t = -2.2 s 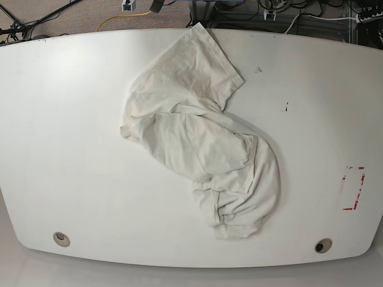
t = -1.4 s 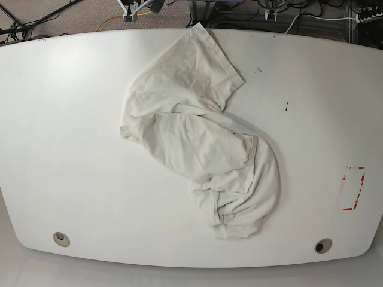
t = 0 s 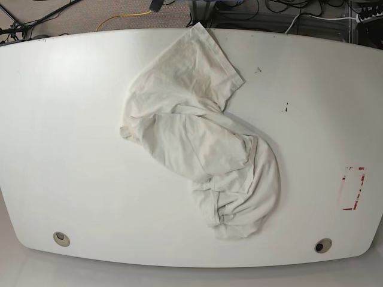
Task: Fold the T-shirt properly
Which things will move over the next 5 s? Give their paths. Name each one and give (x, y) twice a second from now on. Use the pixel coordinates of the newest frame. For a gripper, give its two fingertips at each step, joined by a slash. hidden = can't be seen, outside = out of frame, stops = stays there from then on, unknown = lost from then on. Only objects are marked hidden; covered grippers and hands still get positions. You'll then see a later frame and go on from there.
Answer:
white printed T-shirt: (202, 136) (202, 136) (202, 136) (202, 136) (202, 136) (202, 137) (202, 138) (195, 142) (186, 146) stops
robot's left gripper: outside (319, 3)/(300, 0) (332, 25)/(302, 20) (337, 31)/(307, 30) (336, 42)/(306, 41) (338, 54)/(307, 51) (337, 54)/(306, 52) (338, 61)/(308, 58) (336, 70)/(306, 66) (334, 90)/(304, 88) (334, 113)/(304, 114)
robot's right gripper: outside outside (125, 37)/(111, 37) (131, 89)/(116, 92) (162, 111)/(137, 130) (151, 128)/(136, 139) (145, 156)/(143, 158) (134, 202)/(132, 203) (117, 203)/(98, 208) (95, 162)/(72, 162) (106, 136)/(84, 135)

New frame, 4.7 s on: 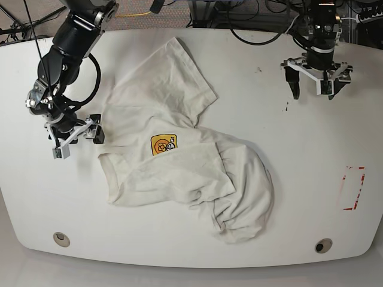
white printed T-shirt: (186, 146) (186, 146) (186, 146) (187, 146) (189, 145) (192, 143) (203, 161) (211, 220) (213, 244) (254, 172) (261, 165)
robot's left gripper: (332, 99)/(302, 99) (336, 129)/(306, 131) (324, 172)/(294, 173) (292, 182)/(264, 184) (263, 181)/(252, 181) (274, 178)/(273, 178) (311, 201)/(309, 201) (344, 263)/(342, 263) (356, 281)/(354, 281) (323, 173)/(322, 173) (311, 110)/(310, 110)
robot's right gripper: (99, 146)/(77, 145) (110, 139)/(90, 137) (108, 142)/(103, 141) (114, 135)/(113, 135) (120, 131)/(119, 131) (111, 129)/(110, 129) (97, 163)/(97, 163) (78, 238)/(77, 238) (64, 277)/(63, 277) (74, 176)/(74, 177) (105, 136)/(96, 139)

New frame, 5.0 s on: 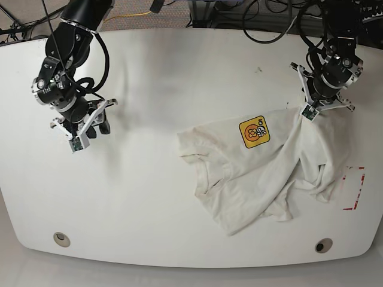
white printed T-shirt: (261, 165) (263, 160) (263, 159) (263, 158) (249, 155) (202, 173) (171, 195) (170, 191) (191, 151) (204, 128) (207, 124)
robot's left gripper: (311, 110)/(310, 110) (334, 112)/(333, 112) (330, 111)/(329, 110) (331, 111)/(330, 110) (321, 125)/(320, 124) (281, 185)/(280, 184) (282, 242)/(281, 241) (273, 217)/(271, 215) (270, 123)/(269, 122) (278, 82)/(277, 80) (289, 108)/(276, 91)
robot's right gripper: (105, 136)/(96, 139) (165, 139)/(143, 148) (198, 136)/(179, 146) (198, 139)/(194, 140) (160, 145)/(158, 145) (98, 180)/(96, 180) (62, 219)/(60, 219) (51, 197)/(50, 198) (77, 129)/(75, 129) (92, 90)/(87, 92) (85, 107)/(61, 111)

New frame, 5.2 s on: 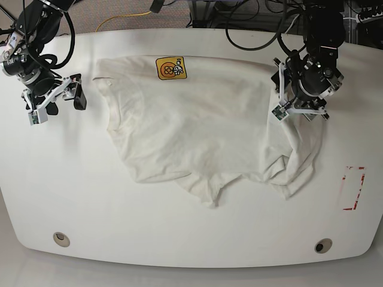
white printed T-shirt: (208, 123) (209, 124) (209, 124) (209, 124) (209, 124) (209, 124) (209, 124) (209, 127) (207, 156) (206, 203) (208, 224)
robot's left gripper: (292, 113)/(278, 98) (300, 134)/(282, 122) (328, 136)/(311, 125) (335, 175)/(316, 165) (309, 183)/(291, 179) (298, 188)/(281, 186) (292, 179)/(288, 179) (307, 188)/(306, 188) (334, 208)/(333, 208) (367, 278)/(366, 278) (375, 276)/(374, 276)
robot's right gripper: (82, 112)/(58, 115) (104, 136)/(81, 139) (123, 142)/(102, 144) (142, 146)/(123, 149) (137, 151)/(132, 151) (137, 151)/(133, 151) (137, 151)/(133, 152) (118, 159)/(117, 160) (98, 193)/(97, 193) (77, 274)/(76, 274) (53, 270)/(52, 270)

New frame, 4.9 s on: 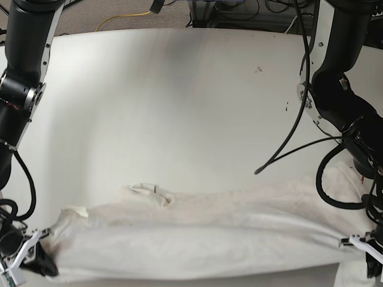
white printed T-shirt: (209, 233) (203, 175) (203, 146) (205, 126) (207, 116) (208, 111) (209, 110) (210, 110) (210, 109) (214, 106) (215, 105)
robot's left gripper: (380, 283)/(379, 283) (342, 197)/(341, 197) (328, 125)/(327, 125) (339, 101)/(338, 100) (345, 92)/(343, 92) (356, 94)/(337, 89) (363, 87)/(344, 83) (367, 81)/(348, 78) (353, 73)/(336, 71) (363, 72)/(346, 69) (361, 75)/(343, 71)
robot's right gripper: (51, 283)/(50, 284) (70, 188)/(70, 189) (82, 129)/(81, 129) (85, 105)/(85, 106) (88, 88)/(87, 88) (93, 82)/(74, 88) (93, 86)/(73, 93) (101, 81)/(86, 85) (95, 79)/(94, 79) (88, 63)/(73, 69) (94, 71)/(75, 78)

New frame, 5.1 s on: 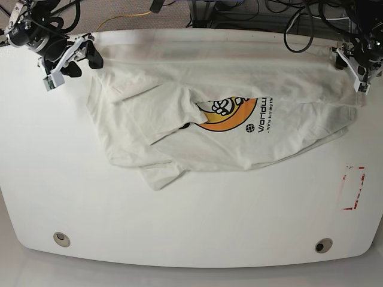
white printed T-shirt: (215, 105) (213, 103) (211, 101) (210, 99) (210, 99) (210, 99) (210, 99) (210, 99) (210, 99) (213, 106) (217, 118)
robot's left gripper: (360, 76)/(342, 71) (359, 76)/(342, 71) (360, 77)/(342, 72) (366, 101)/(347, 96) (376, 118)/(357, 114) (376, 118)/(357, 114) (375, 123)/(356, 118) (368, 145)/(348, 146) (347, 140)/(327, 143) (333, 147)/(332, 148) (346, 176)/(345, 176)
robot's right gripper: (99, 72)/(80, 78) (114, 55)/(96, 59) (96, 44)/(77, 50) (93, 106)/(74, 112) (109, 160)/(91, 165) (131, 178)/(114, 181) (153, 174)/(139, 176) (153, 173)/(149, 173) (154, 173)/(150, 173) (150, 172)/(149, 172) (146, 190)/(145, 190)

